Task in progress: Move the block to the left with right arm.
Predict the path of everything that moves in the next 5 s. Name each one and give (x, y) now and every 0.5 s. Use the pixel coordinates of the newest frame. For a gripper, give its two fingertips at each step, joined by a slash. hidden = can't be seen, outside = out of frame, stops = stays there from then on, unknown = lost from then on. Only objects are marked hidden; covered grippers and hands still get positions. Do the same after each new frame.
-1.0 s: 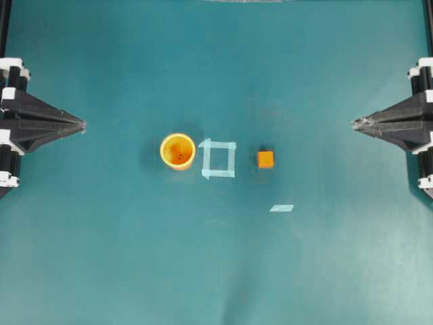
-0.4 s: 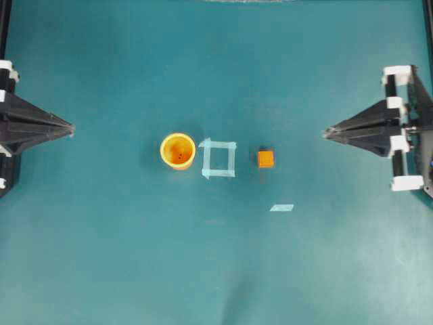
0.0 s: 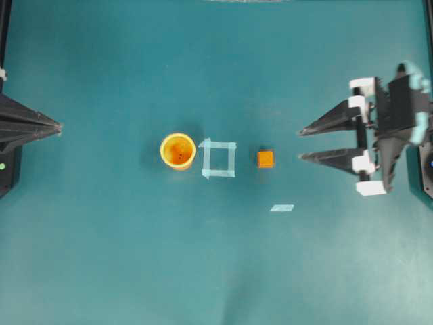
orange block: (265, 159) (265, 159) (265, 159) (259, 153) (252, 146) (246, 140) (170, 135) (94, 131) (73, 131) (59, 131) (59, 131)
robot's left gripper: (55, 125)/(54, 132) (52, 126)/(51, 133) (52, 126)/(52, 133) (50, 127)/(49, 134) (12, 123)/(10, 131) (3, 125)/(2, 132) outside outside stops
robot's right gripper: (304, 168)/(302, 123) (281, 184)/(280, 145) (264, 171)/(265, 129) (262, 178)/(262, 137) (263, 174)/(263, 145) (242, 157)/(243, 123) (148, 146)/(150, 109) (89, 149)/(92, 112) (64, 150)/(67, 113) (53, 150)/(57, 114) (53, 149)/(57, 113)

